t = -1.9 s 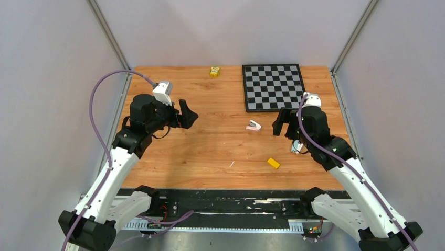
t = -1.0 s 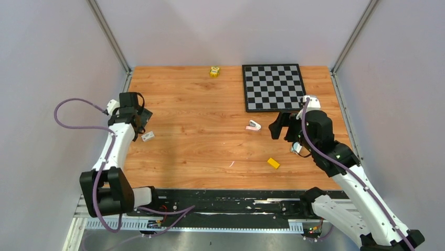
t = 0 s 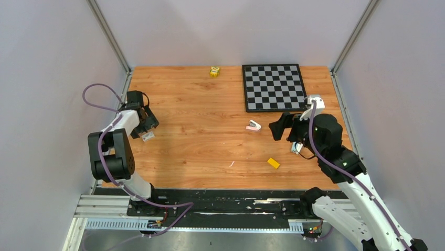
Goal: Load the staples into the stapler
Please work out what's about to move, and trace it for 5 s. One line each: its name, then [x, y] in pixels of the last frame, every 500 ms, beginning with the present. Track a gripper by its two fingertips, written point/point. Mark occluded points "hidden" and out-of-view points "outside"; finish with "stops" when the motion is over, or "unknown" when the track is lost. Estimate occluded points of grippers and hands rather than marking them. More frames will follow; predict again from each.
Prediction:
light blue stapler: [297, 146] [297, 146] [297, 146] [297, 146] [297, 146] [292, 137] [252, 134] [242, 132] [238, 132] [230, 136] [228, 141]
robot's left gripper: [139, 136]/[153, 127] [156, 124]/[170, 118] [181, 109]/[196, 107] [178, 119]/[194, 118] [180, 118]/[195, 117] [190, 114]/[202, 114] [210, 112]/[220, 113] [230, 122]/[238, 123] [239, 121]/[242, 121] [233, 126]/[235, 128] [232, 134]/[233, 138]
robot's right gripper: [270, 124]/[291, 122] [271, 125]/[291, 125] [297, 135]/[305, 139] [301, 140]/[306, 142] [303, 142]/[305, 143] [299, 136]/[301, 137] [258, 131]/[259, 131] [243, 128]/[244, 128] [244, 127]/[245, 127] [242, 126]/[253, 122] [235, 143]/[239, 129]

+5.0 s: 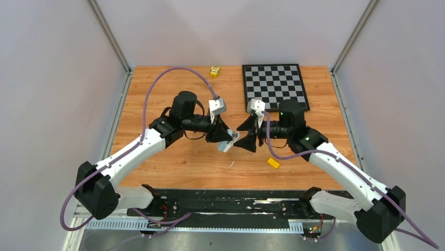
light blue stapler: [228, 141] [227, 142] [227, 135] [226, 126] [226, 122] [225, 122] [225, 123] [221, 123] [216, 121] [214, 117] [215, 115]
robot's left gripper: [232, 134]/[233, 138] [232, 135]/[232, 139] [220, 123]/[221, 127] [211, 116]/[213, 118] [209, 114]/[210, 114] [208, 116]/[208, 115] [208, 117]/[208, 115] [207, 111]/[208, 111] [205, 107]/[207, 108] [205, 103]/[207, 104] [206, 102]/[209, 103]
robot's right gripper: [234, 143]/[237, 129] [231, 142]/[231, 137] [234, 136]/[235, 130] [235, 128]/[238, 123] [237, 125]/[240, 120] [235, 124]/[238, 119] [235, 126]/[238, 121] [234, 128]/[238, 121] [231, 136]/[242, 118] [235, 137]/[247, 118] [236, 134]/[250, 118]

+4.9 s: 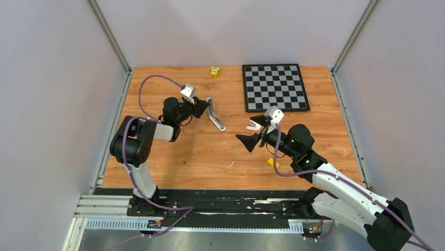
small pink stapler: [254, 125] [254, 125] [254, 125] [254, 125] [253, 127] [250, 130] [244, 128] [236, 126] [232, 124] stops
robot's left gripper: [207, 102]/[209, 103] [200, 97]/[209, 101] [179, 78]/[198, 84] [177, 112]/[194, 113] [178, 119]/[195, 121] [183, 118]/[197, 119] [205, 120]/[216, 119] [222, 124]/[230, 123] [229, 122]/[230, 122] [225, 120]/[228, 120] [225, 123]/[228, 124]
robot's right gripper: [236, 134]/[249, 118] [239, 129]/[254, 117] [248, 118]/[253, 115] [251, 123]/[254, 120] [252, 124]/[254, 122] [252, 125]/[252, 125] [236, 122]/[236, 122] [234, 120]/[235, 120] [235, 120]/[236, 120] [237, 118]/[237, 118] [239, 118]/[239, 118]

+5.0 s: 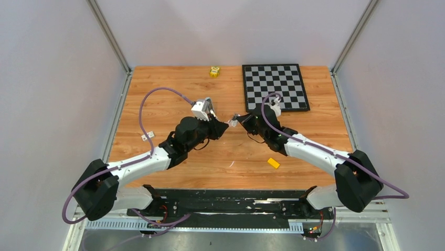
small pink stapler: [233, 121] [234, 122] [230, 121] [234, 138] [234, 137] [234, 131] [234, 128] hidden hidden [240, 123] [240, 123]
robot's left gripper: [225, 124]/[227, 124] [225, 122]/[228, 123] [222, 119]/[224, 122] [227, 135]/[228, 139] [228, 140]/[229, 143] [225, 130]/[229, 142] [194, 116]/[213, 123] [171, 128]/[192, 126] [150, 140]/[166, 126] [138, 143]/[154, 131] [140, 139]/[156, 130]
robot's right gripper: [239, 118]/[239, 118] [241, 118]/[245, 122] [244, 123]/[256, 119] [234, 142]/[237, 123] [233, 152]/[232, 138] [231, 143]/[232, 138] [237, 123]/[240, 120] [238, 119]/[242, 118] [236, 123]/[242, 122] [233, 120]/[247, 118] [232, 114]/[251, 110]

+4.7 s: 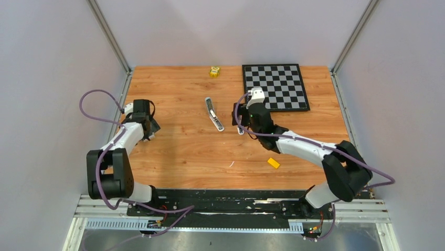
small white staple box: [147, 137] [147, 137] [147, 137] [153, 136] [190, 144] [216, 156] [222, 155] [222, 155] [222, 155] hidden hidden
robot's left gripper: [136, 142]/[151, 131] [142, 141]/[157, 132] [142, 138]/[154, 132] [148, 137]/[158, 132] [186, 145]/[196, 143] [211, 155]/[221, 153] [215, 146]/[228, 144] [219, 145]/[231, 152] [224, 150]/[234, 157] [223, 155]/[232, 161] [221, 152]/[231, 160]
robot's right gripper: [232, 113]/[249, 111] [233, 113]/[251, 109] [234, 115]/[253, 111] [237, 117]/[255, 112] [245, 127]/[263, 122] [251, 130]/[270, 127] [246, 138]/[259, 135] [245, 138]/[252, 138] [248, 139]/[255, 138] [247, 141]/[253, 140] [236, 141]/[239, 141]

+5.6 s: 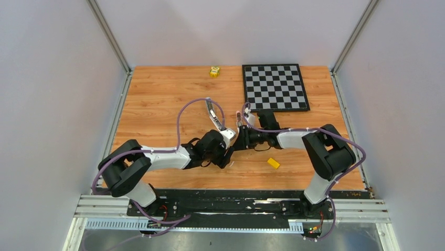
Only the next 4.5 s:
robot's left gripper: [221, 154]/[230, 161] [221, 154]/[228, 160] [221, 155]/[227, 160] [222, 156]/[226, 159] [218, 157]/[224, 162] [219, 158]/[223, 162] [220, 157]/[225, 162] [215, 159]/[222, 165] stops
robot's right gripper: [231, 149]/[233, 149] [227, 152]/[229, 152] [226, 154]/[228, 154] [225, 154]/[226, 154] [225, 155]/[226, 155] [224, 155]/[225, 155] [223, 155]/[224, 155] [227, 154]/[227, 154] stops

